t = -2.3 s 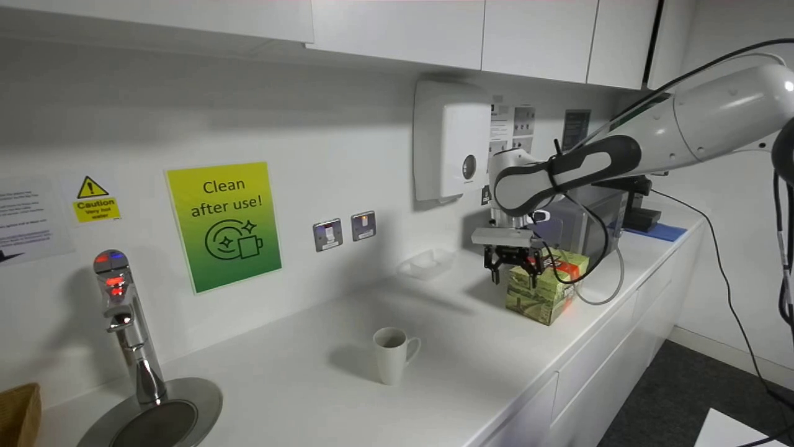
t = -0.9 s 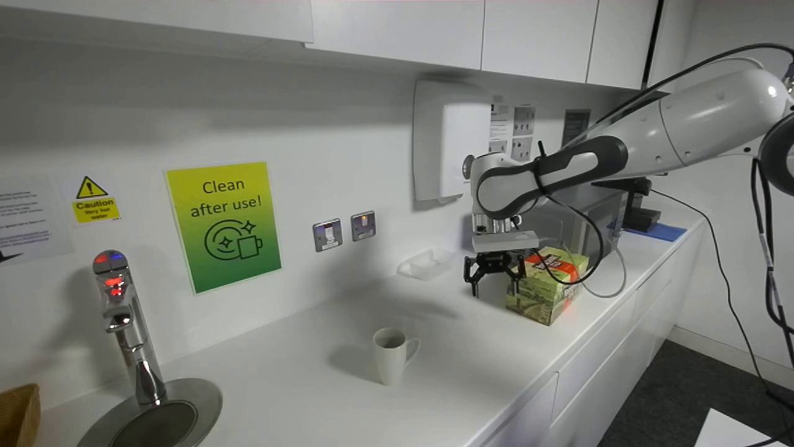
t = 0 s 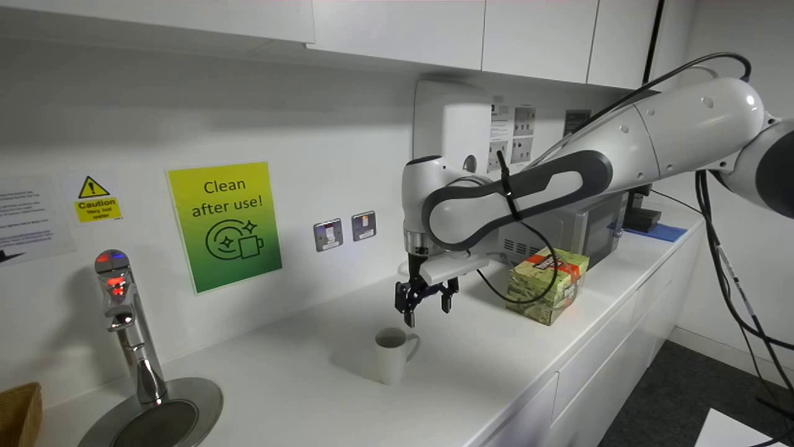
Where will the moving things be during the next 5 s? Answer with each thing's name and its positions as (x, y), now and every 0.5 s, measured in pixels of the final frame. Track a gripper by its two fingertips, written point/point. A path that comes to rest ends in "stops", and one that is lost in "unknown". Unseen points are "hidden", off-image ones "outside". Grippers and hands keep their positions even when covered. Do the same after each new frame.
gripper: (444, 311)/(412, 325) (438, 298)/(407, 311) (437, 310)/(407, 323) (434, 319)/(405, 334) (432, 322)/(403, 337) (423, 329)/(409, 336) (418, 332)/(415, 334) (415, 330)/(415, 330) (414, 328)/(414, 328) stops

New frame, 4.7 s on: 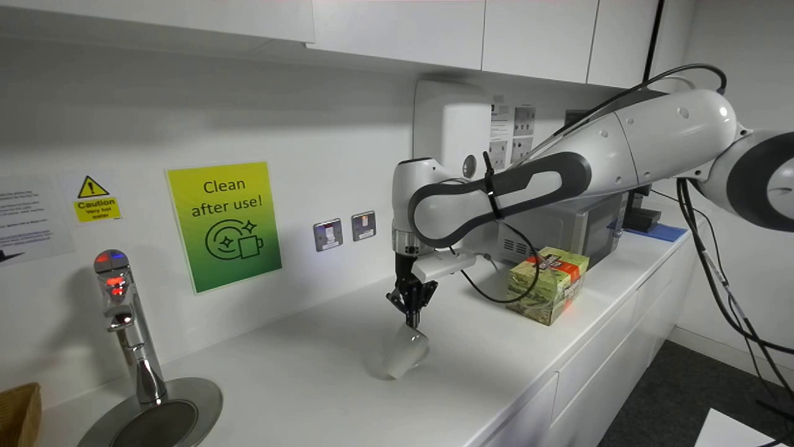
white mug: (404, 353) (404, 353) (406, 352) (414, 336) stops
gripper: (413, 326)/(412, 326) (408, 325)/(408, 325) (406, 324)/(405, 324) (404, 329)/(404, 330) (407, 332)/(404, 334) (414, 319)/(393, 327) (429, 311)/(398, 327) (452, 316)/(422, 335) (457, 315)/(427, 333) (457, 316)/(427, 334) (465, 314)/(438, 325)

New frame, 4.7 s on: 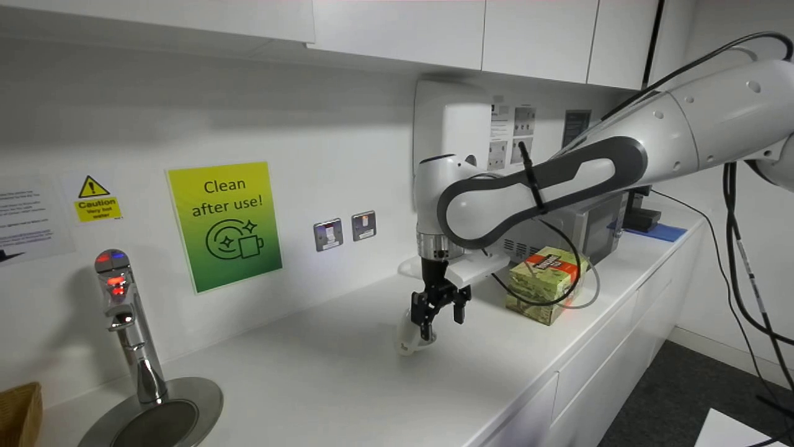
gripper: (457, 322)/(428, 340) (471, 294)/(448, 299) (469, 289)/(446, 292) (467, 293)/(444, 295) (454, 293)/(431, 291) (456, 299)/(440, 296) (436, 288)/(422, 283) (432, 285)/(418, 280) (430, 291)/(418, 287) (428, 295)/(418, 289) (422, 297)/(412, 289)

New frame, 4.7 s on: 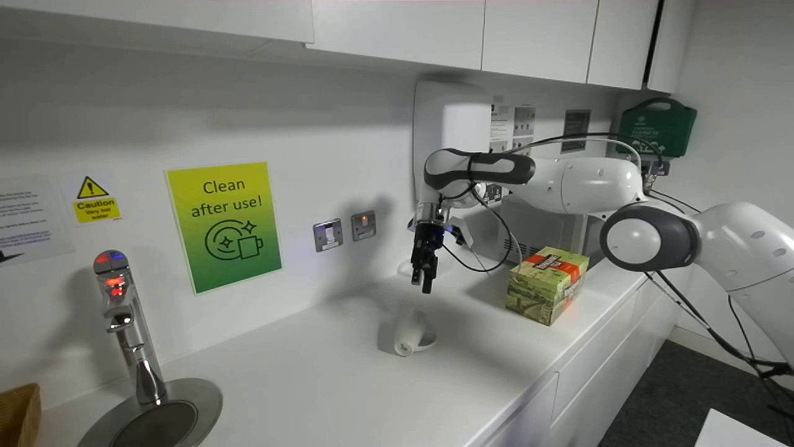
white mug: (413, 333) (413, 333) (413, 333) (413, 333) (412, 333) (410, 334) (409, 331) (409, 328) (408, 322) (408, 316) (408, 307)
gripper: (426, 294)/(416, 287) (420, 301)/(410, 292) (417, 315)/(408, 303) (414, 320)/(407, 306) (413, 324)/(406, 311) (411, 327)/(409, 322) (407, 322)/(406, 320) (407, 321)/(406, 319) (406, 312)/(405, 310) (406, 309)/(405, 308) (404, 300)/(403, 300)

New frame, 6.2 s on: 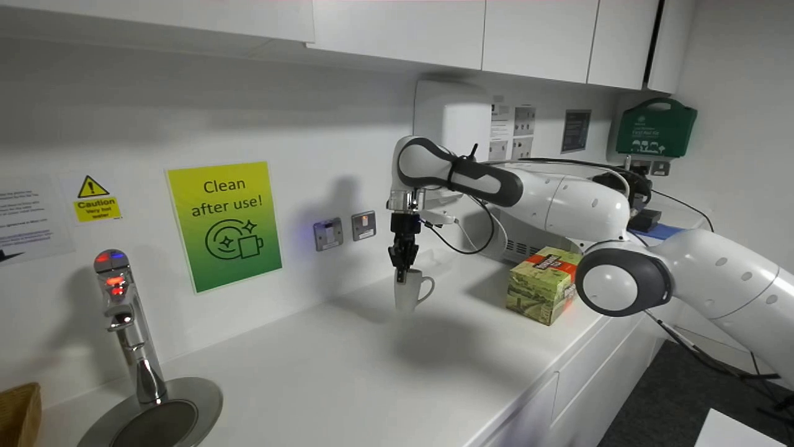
white mug: (408, 291) (410, 287) (423, 276) (436, 271) (442, 267) (444, 273) stops
gripper: (403, 285)/(402, 285) (405, 282)/(404, 282) (417, 272)/(415, 272) (430, 265)/(429, 265) (436, 262)/(434, 263) (437, 270)/(435, 271) (432, 270)/(430, 271) (435, 267)/(433, 268) (433, 262)/(431, 263) (432, 267)/(430, 268) (431, 270)/(430, 271)

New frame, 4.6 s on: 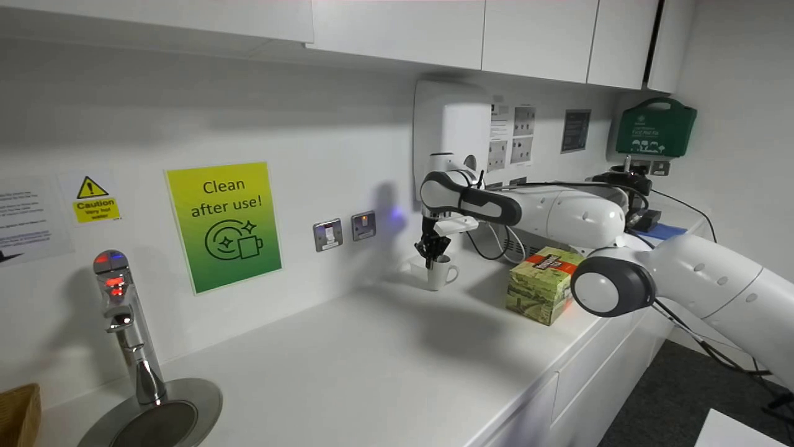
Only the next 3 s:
gripper: (432, 269)/(430, 269) (431, 270)/(430, 271) (432, 271)/(430, 272) (433, 271)/(430, 272) (438, 266)/(423, 270) (438, 258)/(416, 262) (434, 249)/(411, 250)

